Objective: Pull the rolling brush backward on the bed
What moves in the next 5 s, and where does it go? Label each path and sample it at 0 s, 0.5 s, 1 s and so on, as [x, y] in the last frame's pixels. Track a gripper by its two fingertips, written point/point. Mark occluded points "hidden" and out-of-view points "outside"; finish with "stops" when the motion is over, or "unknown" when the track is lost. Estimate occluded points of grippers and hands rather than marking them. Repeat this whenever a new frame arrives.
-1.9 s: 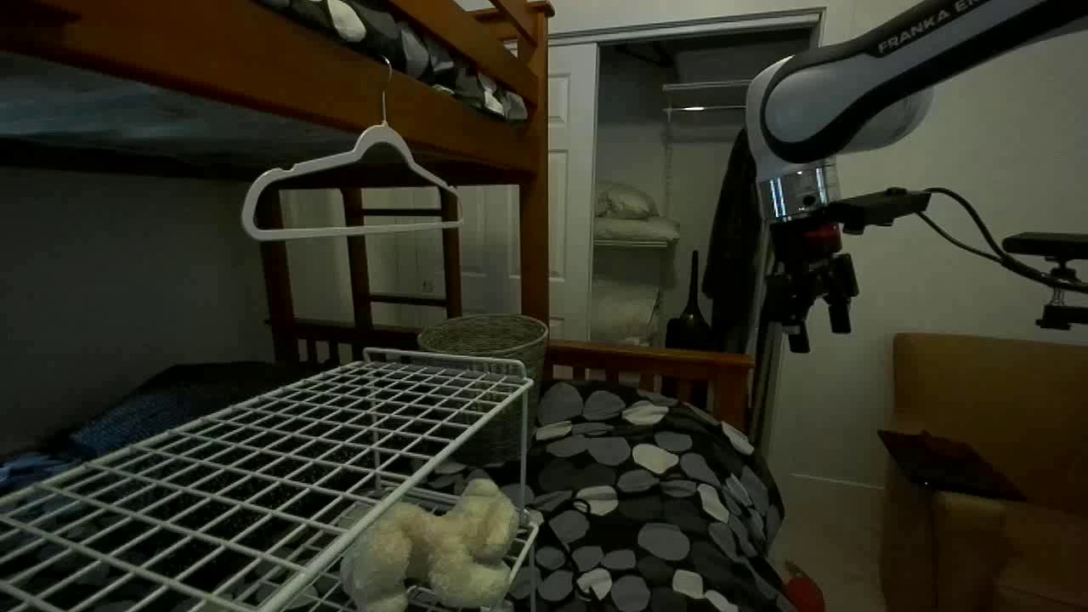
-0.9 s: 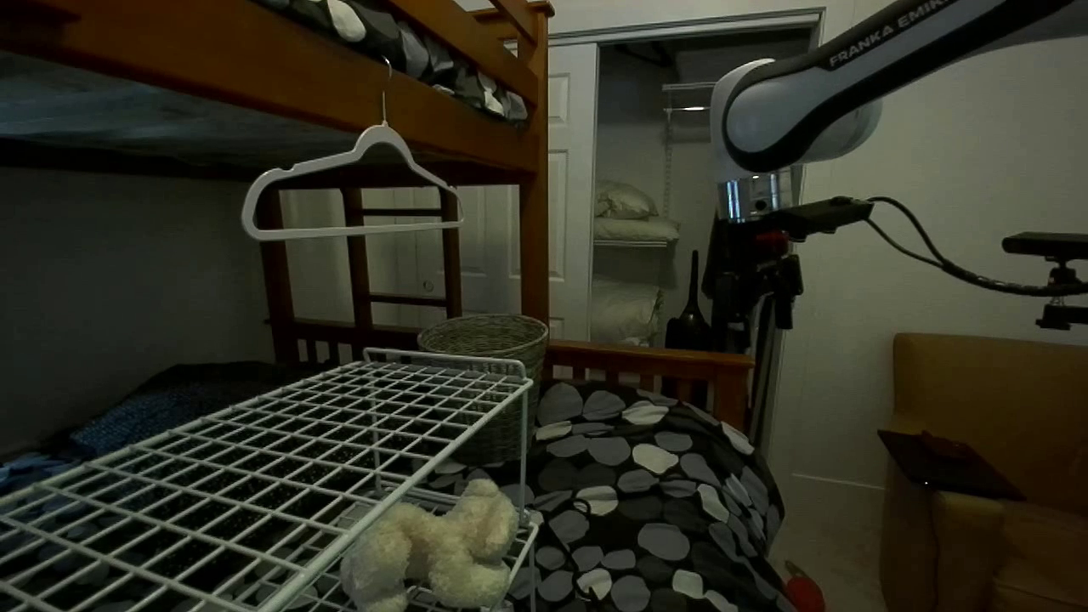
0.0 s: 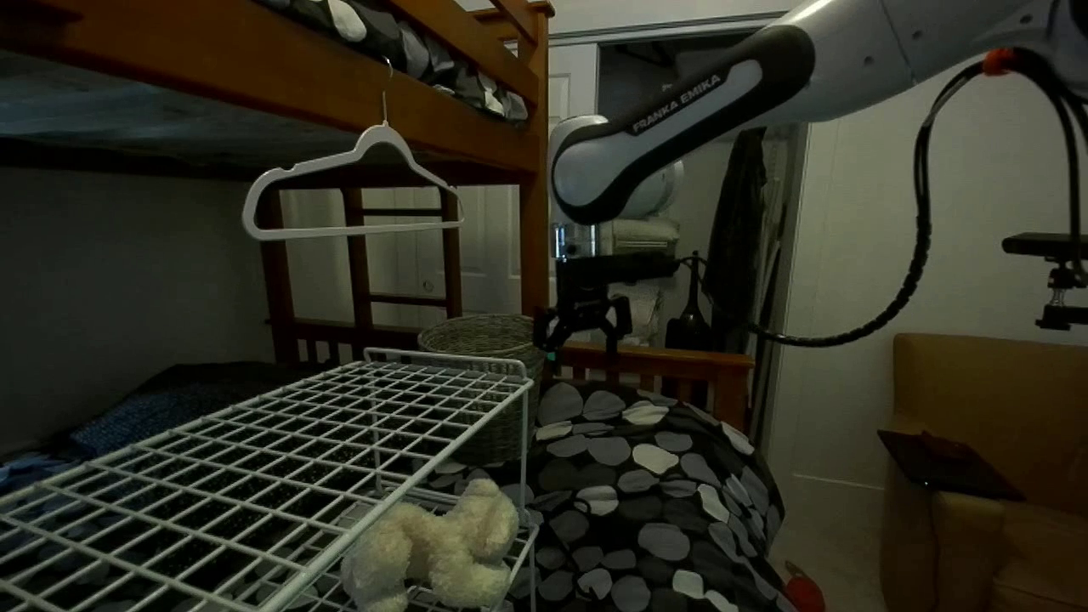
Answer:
gripper: [612, 362]/[562, 374] [549, 386]/[499, 398] [536, 394]/[488, 410] [534, 392]/[486, 407] [513, 423]/[466, 436] [487, 440]/[441, 452] [473, 460]/[429, 472] [468, 462]/[424, 472] [459, 462]/[416, 470] [453, 457]/[409, 462] [453, 461]/[410, 463]

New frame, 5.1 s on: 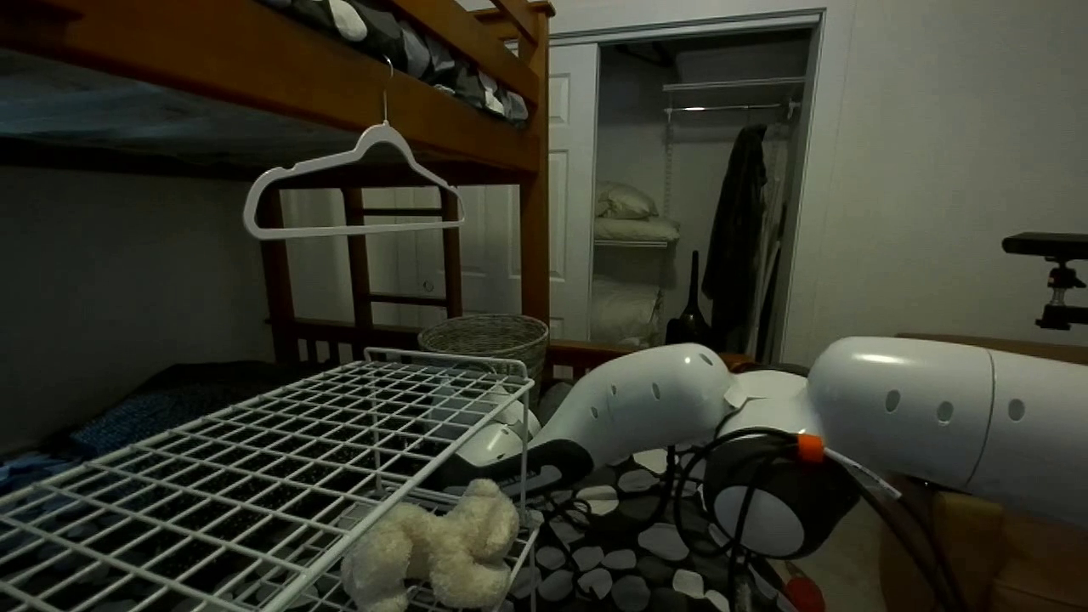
gripper: [453, 465]/[410, 467] [451, 464]/[415, 466] [435, 473]/[424, 473] [442, 474]/[418, 475] [445, 474]/[401, 474] [435, 480]/[405, 482] [427, 482]/[415, 484] [430, 488]/[419, 490] [434, 492]/[423, 494] [442, 484]/[431, 487] [448, 489]/[436, 491]

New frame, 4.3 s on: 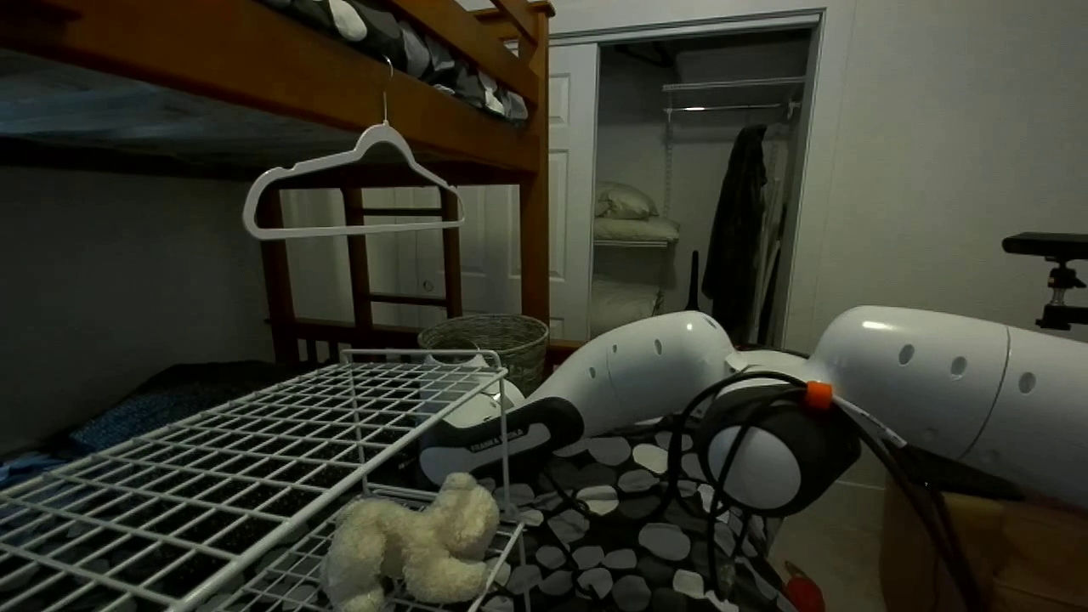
lint roller brush: hidden hidden hidden hidden hidden hidden hidden hidden hidden [423, 478] [472, 488]
white wire rack: [282, 496] [287, 499] [292, 501] [296, 503] [296, 503] [296, 503] [296, 503] [296, 503] [297, 503] [300, 504] [307, 507]
cream teddy bear: [410, 542] [414, 545] [419, 549] [422, 551] [422, 551] [422, 551] [422, 551] [422, 551] [423, 551] [425, 552] [430, 556]
gripper: [438, 489]/[427, 492] [445, 481]/[433, 484] [452, 494]/[440, 496] [459, 472]/[426, 479] [463, 471]/[420, 480] [449, 478]/[417, 485] [435, 484]/[423, 487] [437, 489]/[424, 492] [434, 498]/[421, 500] [461, 515]/[447, 517] [519, 509]/[504, 512]

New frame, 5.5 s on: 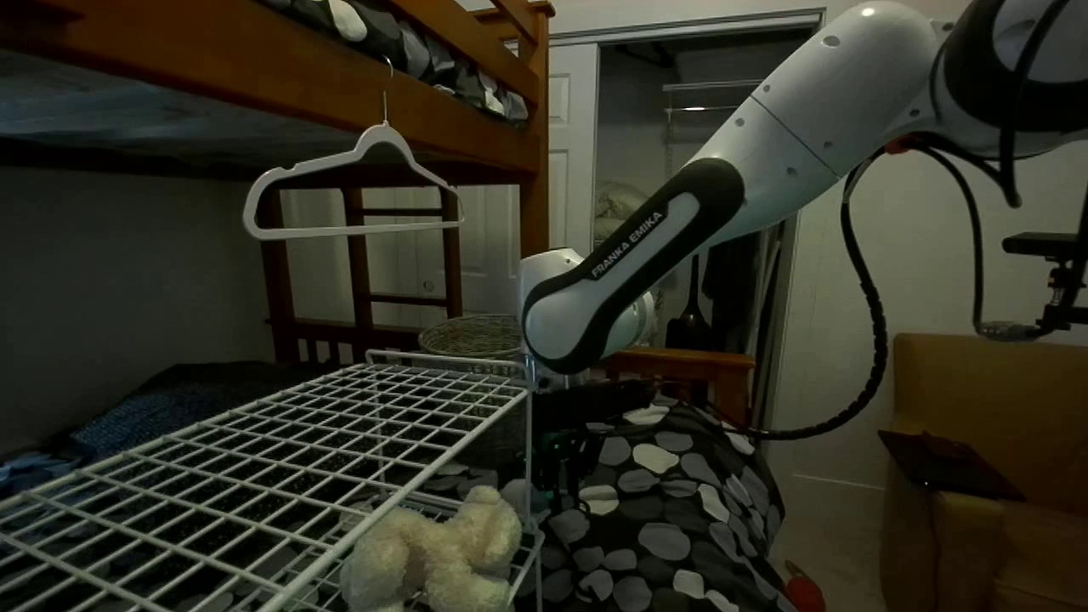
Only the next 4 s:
lint roller brush: [532, 495] [601, 474] [631, 452] [621, 453] [600, 462] [585, 475] [580, 480] [587, 476] [588, 476]
gripper: [574, 504]/[558, 510] [628, 468]/[614, 476] [635, 430]/[622, 437] [618, 432]/[605, 438] [593, 451]/[580, 455] [572, 491]/[558, 493] [558, 518]/[532, 520] [541, 492]/[491, 485] [588, 479]/[538, 471]

